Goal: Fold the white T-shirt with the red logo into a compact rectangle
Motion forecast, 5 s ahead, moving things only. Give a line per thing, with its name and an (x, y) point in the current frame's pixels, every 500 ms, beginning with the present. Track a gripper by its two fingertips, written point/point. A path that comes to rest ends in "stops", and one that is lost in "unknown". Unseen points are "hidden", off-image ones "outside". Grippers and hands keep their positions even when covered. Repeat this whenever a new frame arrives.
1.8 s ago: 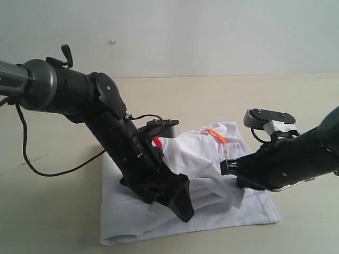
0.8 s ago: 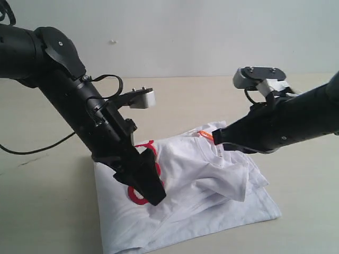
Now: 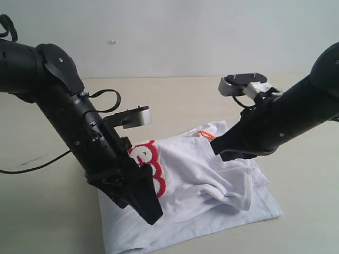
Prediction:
white T-shirt with red logo: (177, 190) (175, 186) (171, 178) (166, 178) (161, 178) (157, 178) (157, 178) (157, 178) (156, 174) (157, 170) (157, 167)
robot's left gripper: (130, 206)/(159, 222) (127, 210)/(165, 217) (113, 180)/(151, 186) (97, 140)/(136, 146) (88, 121)/(129, 128) (91, 133)/(130, 140) (106, 146)/(113, 148) (110, 172)/(111, 172) (111, 177)/(112, 177) (112, 177)/(112, 177) (102, 126)/(102, 126)
robot's right gripper: (220, 154)/(220, 154) (223, 133)/(223, 133) (223, 135)/(223, 134) (235, 129)/(235, 129) (264, 128)/(264, 128) (258, 136)/(258, 136) (247, 142)/(248, 142) (229, 177)/(229, 177) (217, 156)/(217, 156) (216, 146)/(216, 146) (231, 109)/(231, 109)

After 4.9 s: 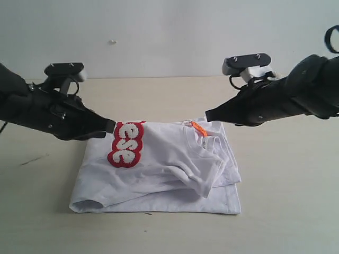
robot's left gripper: (107, 135)/(107, 135) (64, 127)/(65, 127) outside outside outside outside outside outside outside outside outside
robot's right gripper: (226, 116)/(226, 116) (260, 105)/(261, 105) (306, 130)/(306, 130) stops

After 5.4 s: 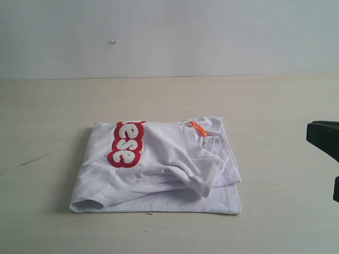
robot's right gripper: (308, 130)/(308, 130) (308, 130)/(308, 130) outside outside outside outside outside outside stops

